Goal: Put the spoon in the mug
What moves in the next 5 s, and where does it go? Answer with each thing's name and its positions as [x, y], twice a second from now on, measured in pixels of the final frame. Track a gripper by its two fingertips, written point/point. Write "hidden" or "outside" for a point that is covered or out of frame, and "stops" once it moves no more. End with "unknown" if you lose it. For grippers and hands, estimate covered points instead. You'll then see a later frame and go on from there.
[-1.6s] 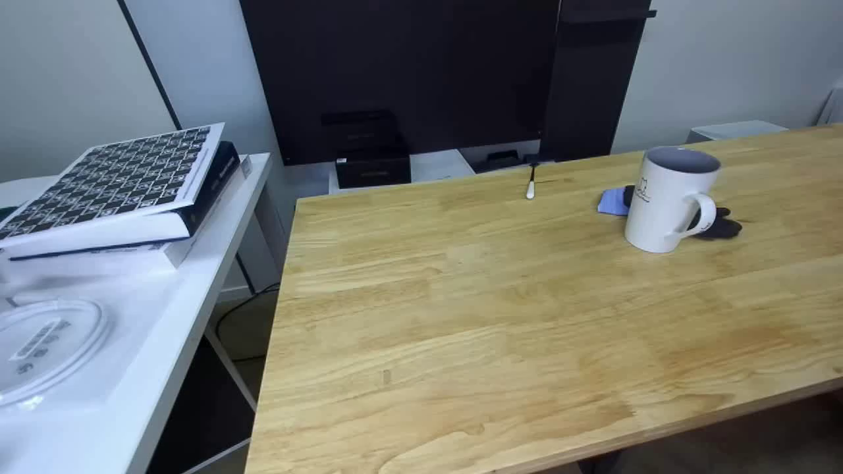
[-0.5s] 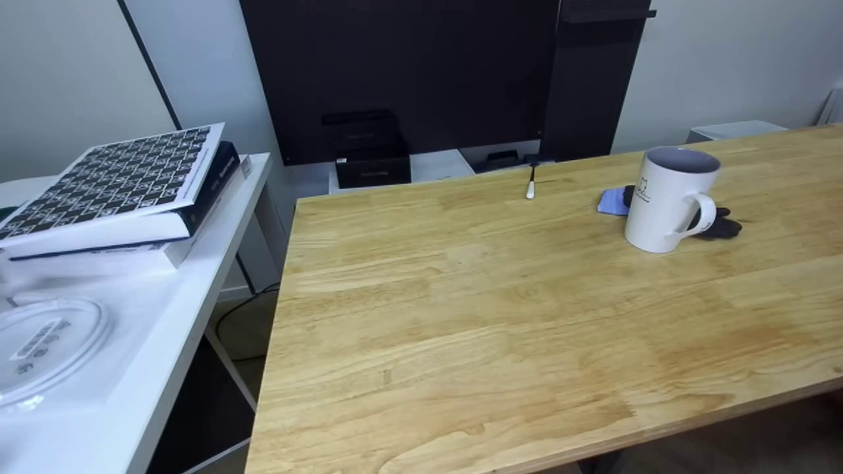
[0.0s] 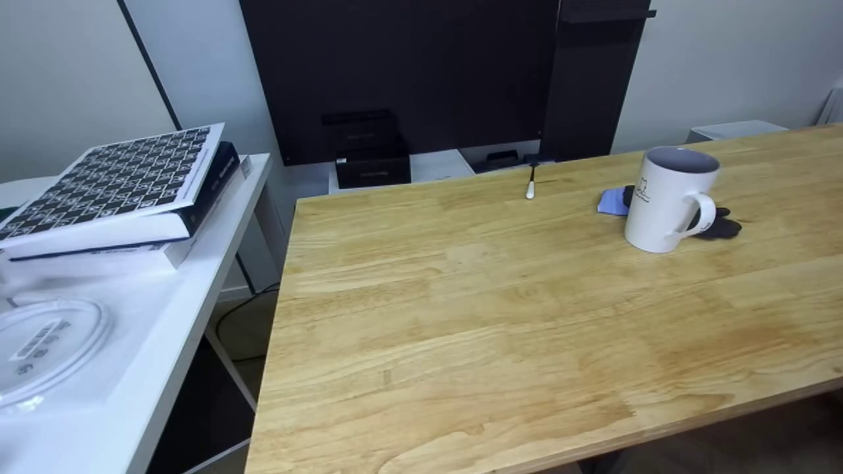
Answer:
gripper: outside outside outside outside outside outside outside outside outside [582, 45]/[522, 41] [588, 77]/[529, 75]

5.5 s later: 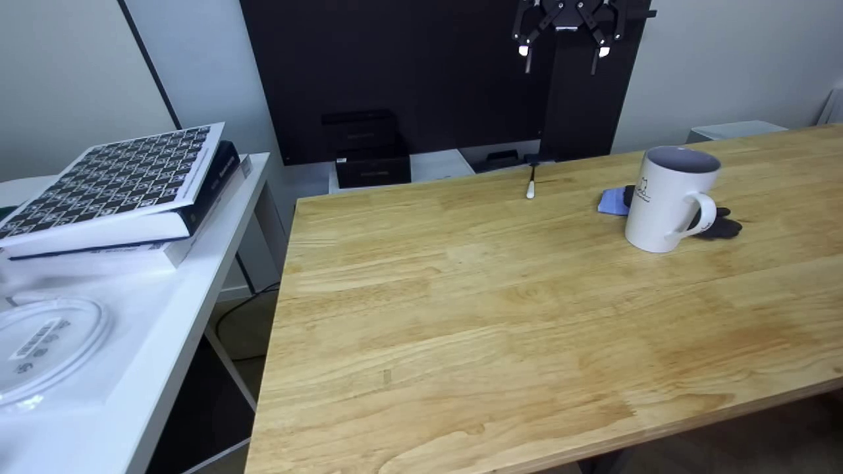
gripper: [588, 78]/[529, 76] [584, 96]/[526, 95] [579, 119]/[523, 118] [569, 140]/[516, 137] [559, 158]/[507, 154] [558, 166]/[509, 162] [555, 176]/[506, 172] [557, 185]/[508, 182] [555, 190]/[507, 186] [539, 193]/[508, 190] [526, 192]/[519, 191]

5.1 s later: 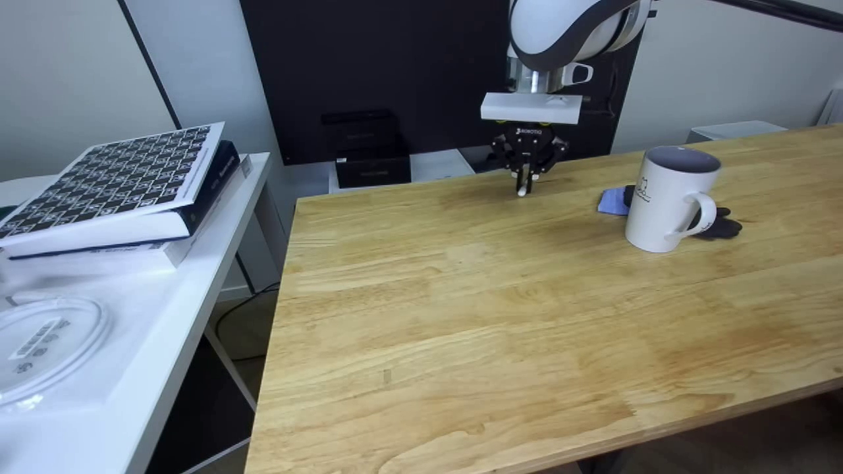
spoon with white handle: [526, 178] [531, 162] [549, 114] [571, 58] [588, 13] [596, 2] [605, 5] [639, 16] [700, 33] [752, 51] [766, 60]
gripper: [527, 191]/[520, 191] [534, 176]/[526, 176] [541, 137]/[534, 137] [568, 62]/[559, 63] outside outside outside outside outside outside [790, 6]/[769, 9]

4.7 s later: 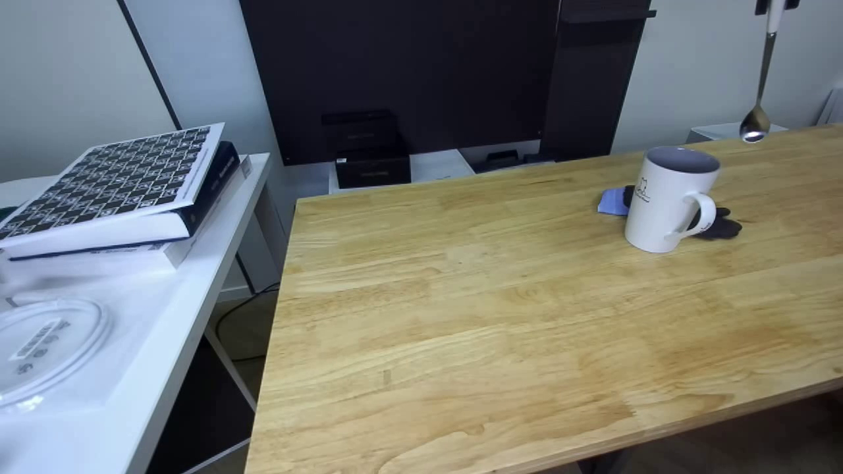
spoon with white handle: [767, 58] [763, 62] [733, 81] [707, 94] [693, 110] [688, 131] [666, 172] [663, 182] stops
gripper: [789, 2]/[767, 6] [784, 9]/[764, 12] [746, 44]/[728, 46] [716, 62]/[700, 63] [700, 79]/[685, 80] [696, 106]/[681, 107] [708, 100]/[660, 101] [754, 56]/[654, 66] outside/[696, 12] outside outside

